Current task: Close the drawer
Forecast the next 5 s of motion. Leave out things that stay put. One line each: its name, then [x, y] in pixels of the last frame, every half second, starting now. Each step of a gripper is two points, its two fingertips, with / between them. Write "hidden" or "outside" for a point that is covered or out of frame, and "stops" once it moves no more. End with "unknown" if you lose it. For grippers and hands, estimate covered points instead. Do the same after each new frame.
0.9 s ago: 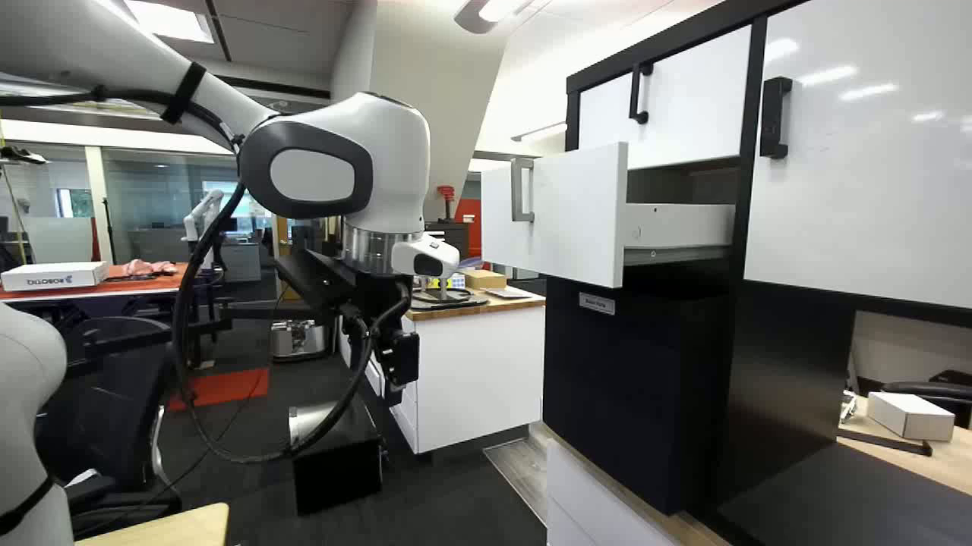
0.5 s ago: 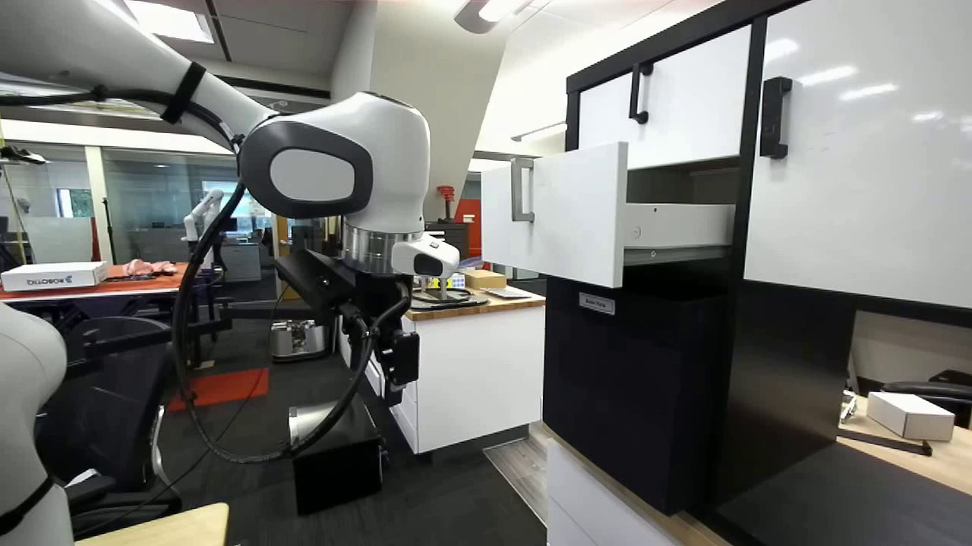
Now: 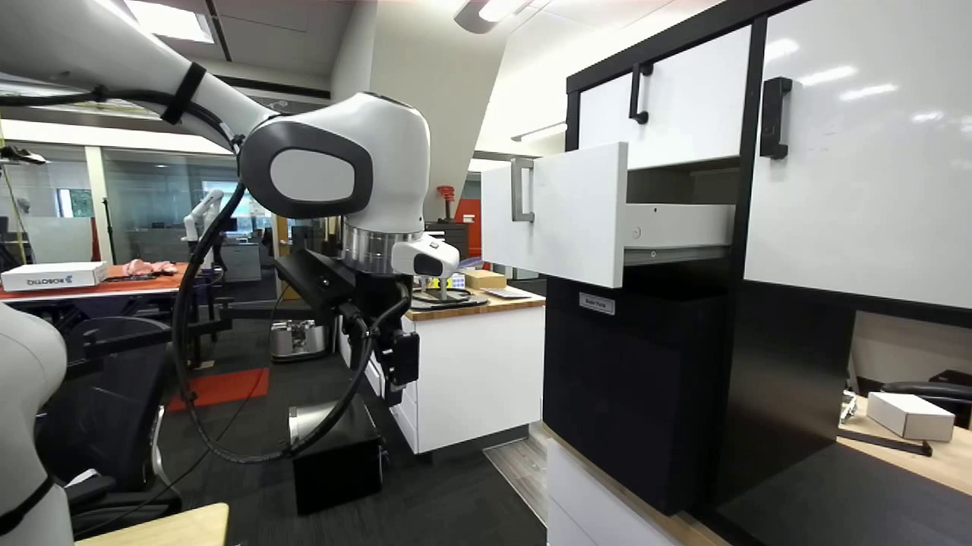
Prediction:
gripper: [393, 402]/[361, 370] [407, 390]/[381, 361] [426, 353]/[409, 335] [434, 312]/[421, 304] [454, 267]/[438, 267] [482, 231]/[459, 234] [509, 213]/[482, 218] [527, 221]/[497, 225] [529, 221]/[499, 226] [529, 221]/[499, 225] [529, 213]/[501, 218]

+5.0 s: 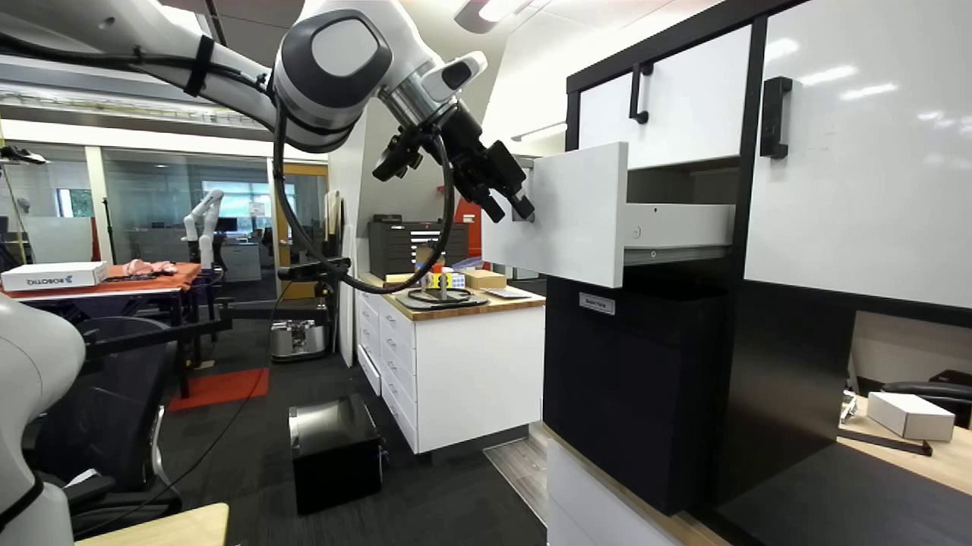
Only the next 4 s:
white drawer with gray handle: [598, 217] [605, 216] [611, 216] [622, 215] [648, 215] [667, 215] [676, 215] stops
gripper: [529, 213]/[501, 218] [527, 217]/[514, 219] [526, 219]/[521, 220] [560, 218]/[555, 219] [600, 218]/[594, 219] [625, 219]/[619, 220] [635, 220]/[629, 220] [646, 217]/[628, 218] [626, 218]/[591, 221]

